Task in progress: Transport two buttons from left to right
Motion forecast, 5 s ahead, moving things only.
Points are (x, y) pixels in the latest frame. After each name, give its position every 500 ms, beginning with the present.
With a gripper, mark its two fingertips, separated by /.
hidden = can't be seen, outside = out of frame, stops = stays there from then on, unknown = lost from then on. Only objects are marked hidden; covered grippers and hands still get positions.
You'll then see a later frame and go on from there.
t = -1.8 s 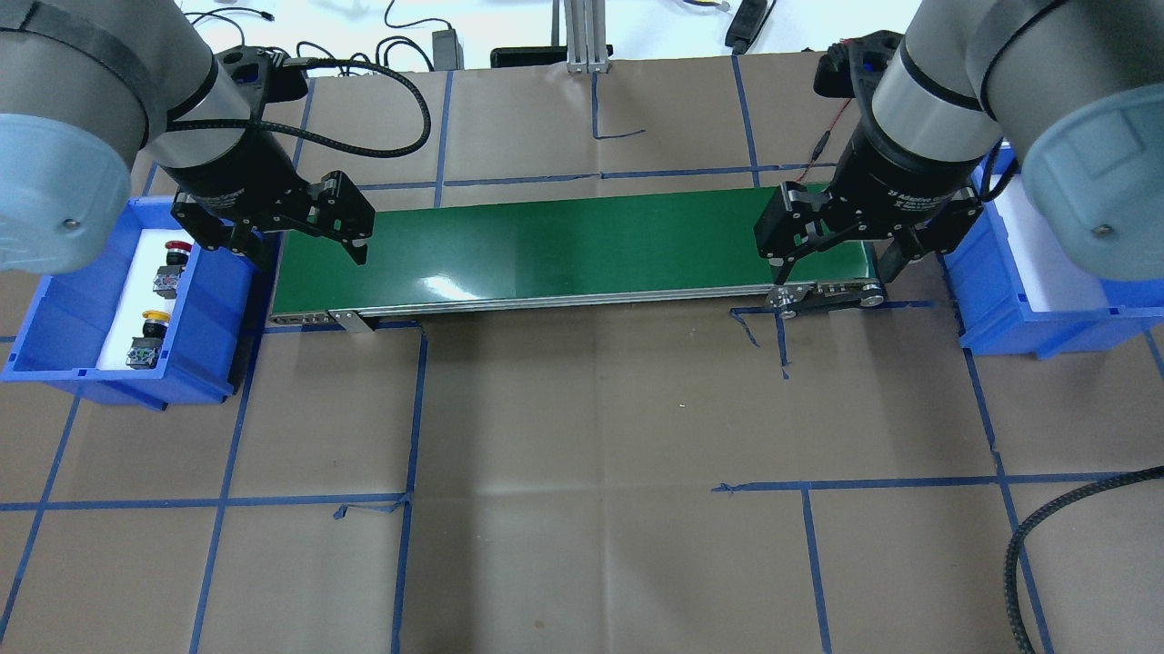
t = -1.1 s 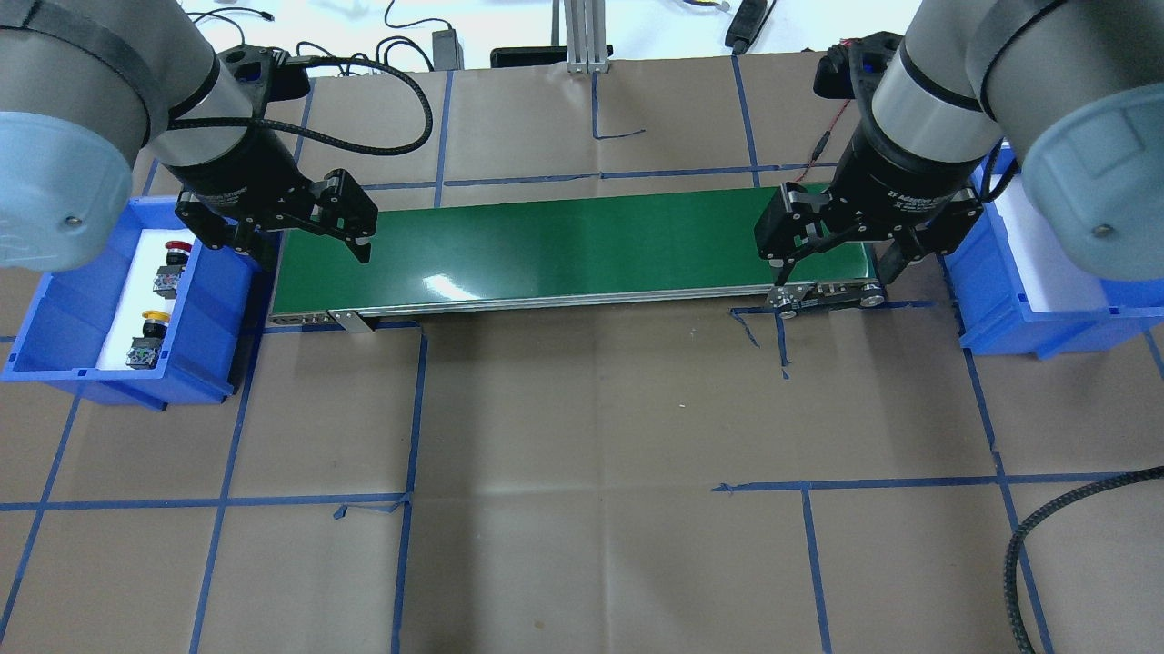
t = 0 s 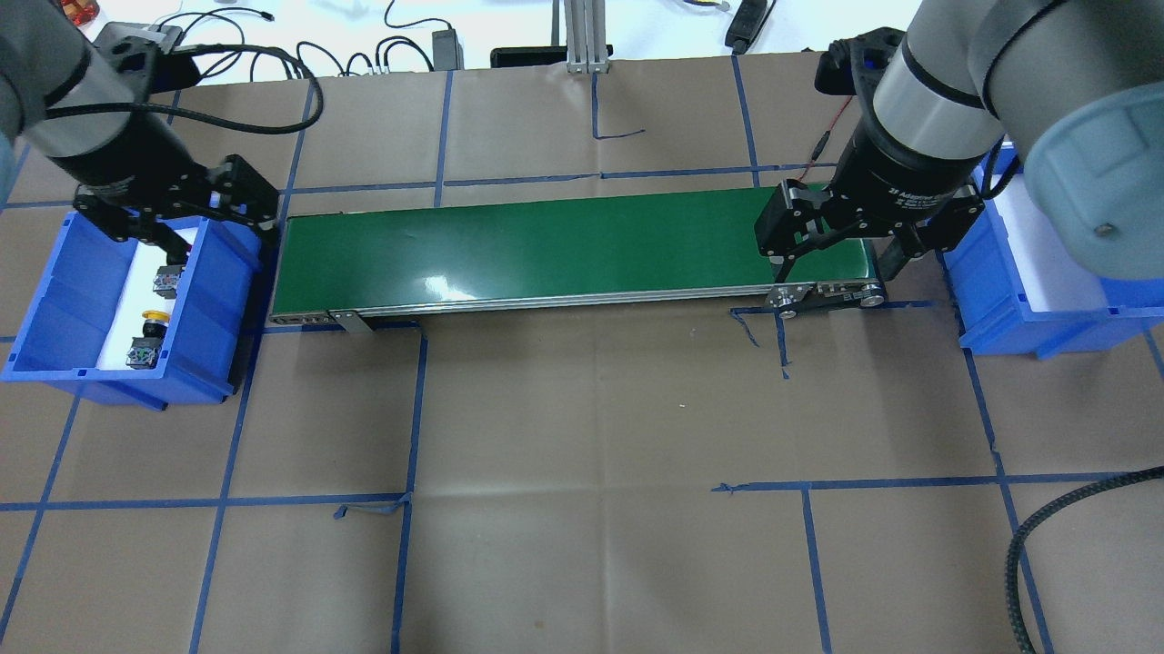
yellow-capped push button: (149, 340) (149, 340) (149, 340) (149, 340) (149, 340) (149, 340) (149, 340) (126, 325) (69, 289) (95, 243) (191, 214)
robot's left gripper: (184, 253)/(268, 240) (62, 272)/(142, 263) (4, 293)/(77, 289) (34, 296)/(101, 294) (80, 316)/(143, 315) (115, 336)/(175, 335) (127, 340)/(179, 340) (137, 335)/(163, 335) (64, 290)/(94, 288) (55, 249)/(87, 245) (203, 214)/(236, 208)

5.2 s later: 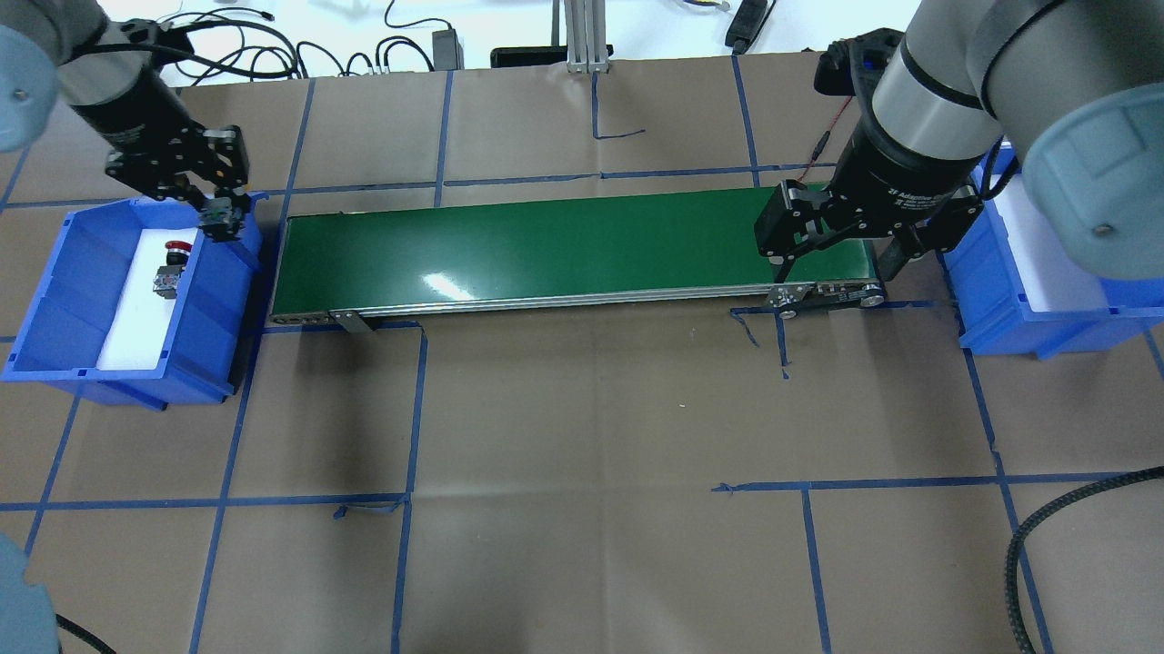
yellow-capped push button: (226, 209) (328, 226) (346, 240) (356, 239) (366, 238) (381, 238) (397, 236) (413, 236) (429, 236) (441, 235) (454, 234)
robot's left gripper: (249, 214)/(281, 207) (316, 227)/(345, 221) (336, 244)/(363, 239) (322, 240)/(357, 234) (287, 222)/(353, 210) (241, 180)/(316, 167) (192, 165)/(270, 155) (72, 184)/(147, 178) (12, 217)/(81, 214) (40, 222)/(105, 221) (80, 242)/(142, 241)

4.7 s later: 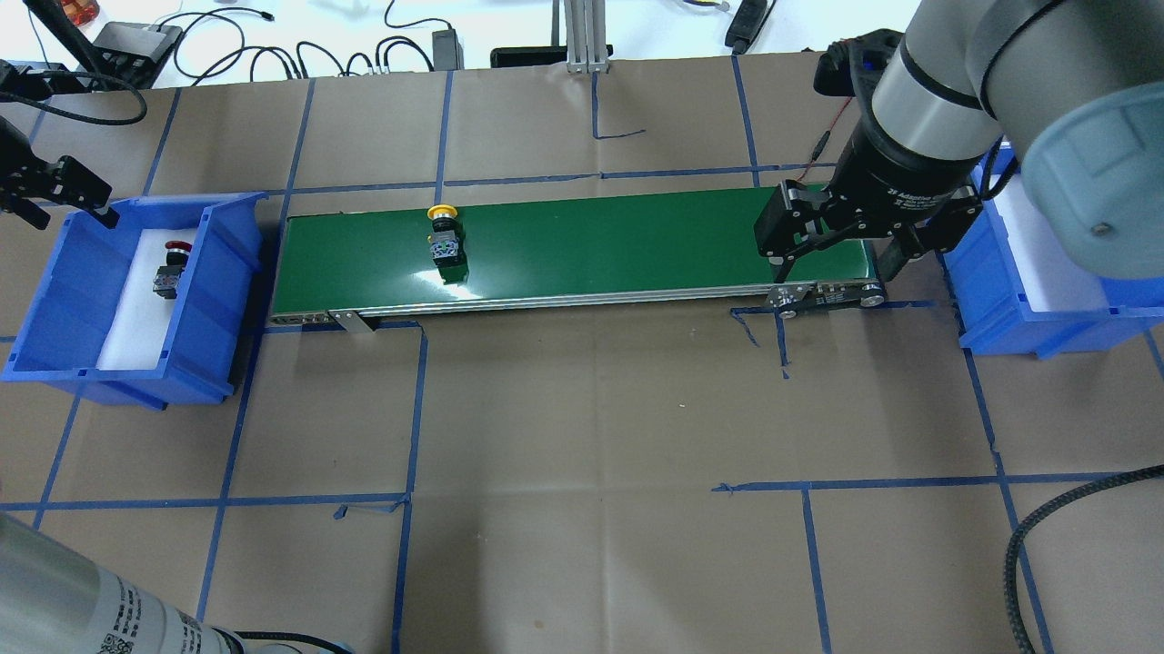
yellow-capped push button: (446, 234) (463, 234) (480, 233) (494, 232) (507, 232) (520, 231) (536, 229) (553, 227) (564, 227) (580, 226) (593, 225)
red-capped push button: (173, 269) (173, 269) (173, 269) (173, 269) (173, 269) (173, 269) (137, 248) (87, 217) (150, 180) (269, 189) (305, 213)
robot's left gripper: (59, 230)/(123, 228) (99, 251)/(161, 251) (127, 261)/(187, 262) (156, 257)/(214, 259) (166, 259)/(206, 261) (172, 263)/(193, 264) (140, 251)/(162, 251) (84, 213)/(108, 212) (156, 169)/(182, 167) (276, 173)/(302, 171) (301, 205)/(326, 203)
robot's right gripper: (779, 274)/(877, 273) (779, 273)/(877, 273) (779, 274)/(876, 273) (779, 274)/(876, 273) (779, 274)/(876, 273) (779, 273)/(877, 273) (779, 273)/(877, 272) (779, 273)/(877, 272) (777, 271)/(874, 271) (759, 226)/(847, 226) (739, 198)/(818, 199)

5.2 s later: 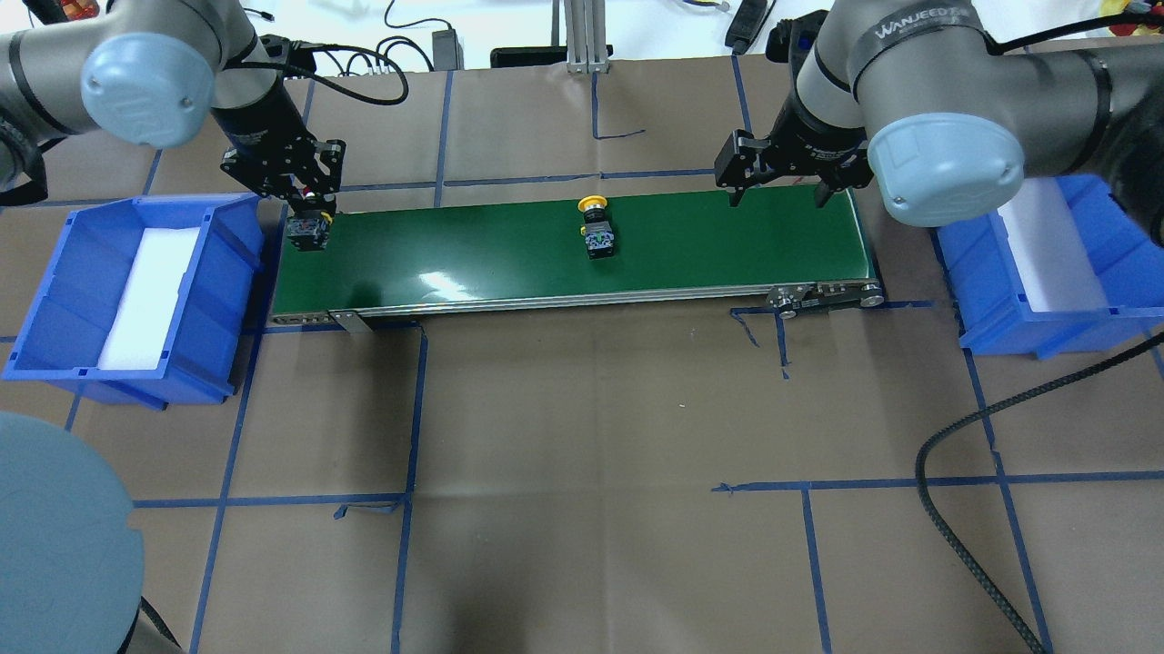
yellow-capped push button: (597, 225) (613, 223) (623, 223) (641, 222) (656, 221) (671, 220) (687, 220) (703, 218) (718, 211) (732, 205) (787, 173)
red-capped push button: (309, 222) (320, 242) (321, 245) (349, 249) (365, 248) (380, 247) (395, 246) (410, 245) (425, 244) (440, 244) (457, 243)
robot's left gripper: (307, 214)/(331, 212) (315, 234)/(338, 233) (313, 236)/(339, 234) (274, 214)/(341, 209) (223, 186)/(300, 179) (214, 172)/(301, 162) (251, 182)/(341, 175) (254, 207)/(344, 199) (254, 206)/(344, 197) (249, 204)/(338, 197) (223, 200)/(310, 197)
robot's right gripper: (736, 200)/(813, 202) (739, 209)/(813, 212) (741, 218)/(814, 220) (736, 226)/(807, 228) (731, 214)/(800, 217) (723, 209)/(790, 215) (702, 205)/(767, 213) (693, 211)/(757, 219) (694, 221)/(755, 228) (715, 231)/(744, 234) (769, 179)/(800, 180)

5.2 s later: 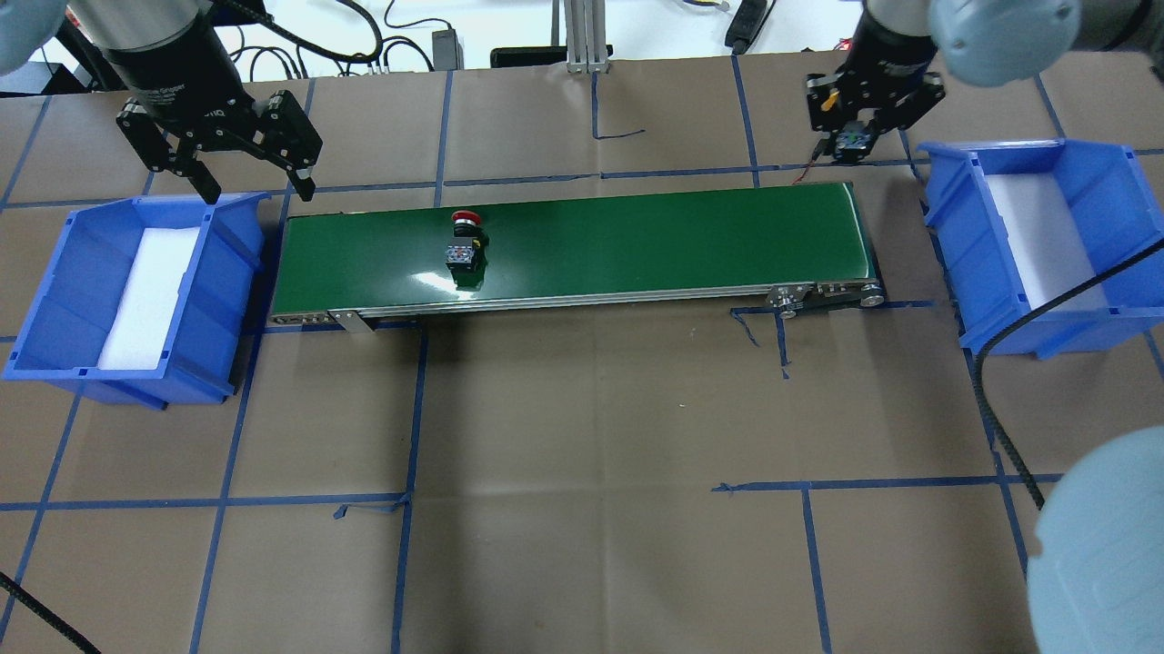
yellow-capped push button: (849, 134) (938, 130) (1084, 200) (1074, 244) (1058, 266) (1051, 272) (1046, 277) stops
red-capped push button: (466, 242) (473, 241) (495, 240) (510, 239) (524, 238) (535, 237) (551, 235) (573, 233) (593, 233) (602, 231) (620, 230)
robot's left gripper: (220, 199)/(307, 196) (219, 198)/(306, 194) (219, 198)/(306, 194) (218, 199)/(305, 196) (205, 199)/(291, 196) (203, 199)/(289, 195) (207, 198)/(295, 192) (212, 199)/(300, 190) (229, 201)/(318, 193) (241, 217)/(330, 210) (248, 232)/(336, 224)
robot's right gripper: (828, 151)/(861, 151) (1029, 142)/(1065, 139) (1069, 220)/(1103, 217) (1058, 274)/(1089, 271) (1042, 285)/(1071, 283) (1036, 296)/(1065, 293) (1023, 298)/(1077, 293) (1041, 266)/(1105, 259) (1062, 172)/(1145, 155) (962, 172)/(1049, 167) (818, 189)/(903, 183)

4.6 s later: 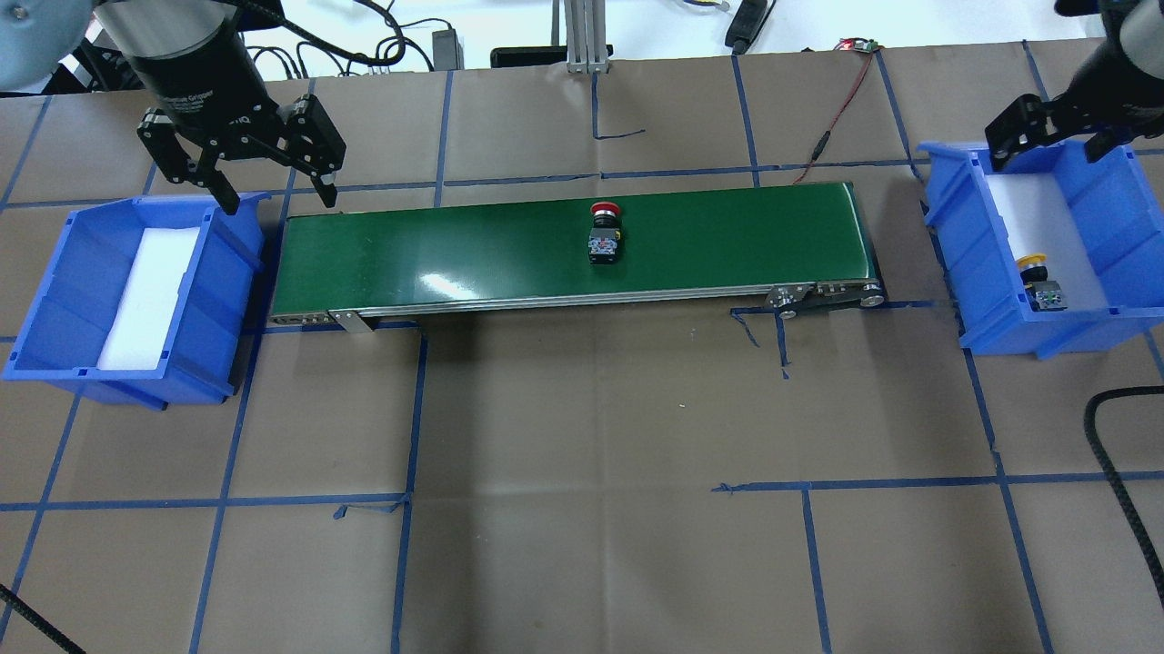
red-capped push button: (604, 231) (625, 230) (646, 229) (665, 228) (682, 226) (700, 225) (714, 224) (732, 225) (746, 229) (795, 201) (955, 120)
robot's right gripper: (931, 179)/(1018, 174) (801, 190)/(885, 185) (778, 197)/(860, 192) (754, 204)/(832, 203) (732, 201)/(805, 203) (711, 193)/(780, 196) (707, 206)/(773, 209) (706, 218)/(769, 220) (729, 230)/(761, 230) (780, 197)/(812, 194) (953, 111)/(988, 106)

